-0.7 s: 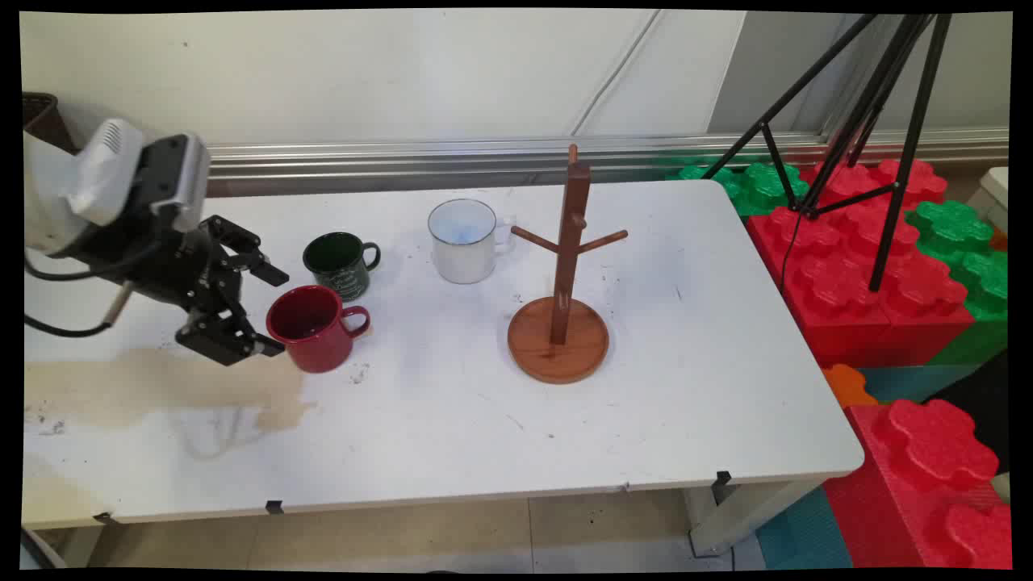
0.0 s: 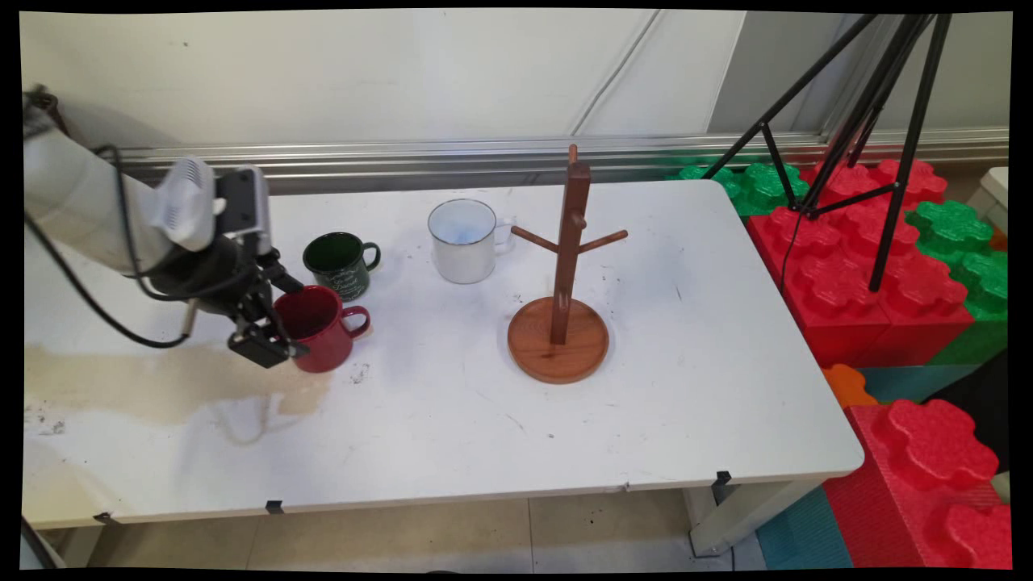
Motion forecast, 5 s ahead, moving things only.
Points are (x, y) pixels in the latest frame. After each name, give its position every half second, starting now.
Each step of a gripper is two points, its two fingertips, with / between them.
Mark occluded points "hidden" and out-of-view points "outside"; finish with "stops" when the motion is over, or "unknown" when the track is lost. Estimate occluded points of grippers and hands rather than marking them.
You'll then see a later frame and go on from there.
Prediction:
red mug: (315, 328) (315, 328) (315, 328) (312, 322) (322, 313) (358, 309) (398, 307) (442, 299) (491, 282) (528, 272) (545, 269)
robot gripper: (302, 290)/(305, 352) (310, 297)/(313, 355) (318, 303)/(321, 358) (317, 309)/(319, 351) (322, 300)/(327, 345) (358, 296)/(362, 342) (399, 294)/(401, 340) (445, 286)/(446, 332) (498, 269)/(498, 314) (536, 257)/(539, 300) (556, 252)/(560, 293)

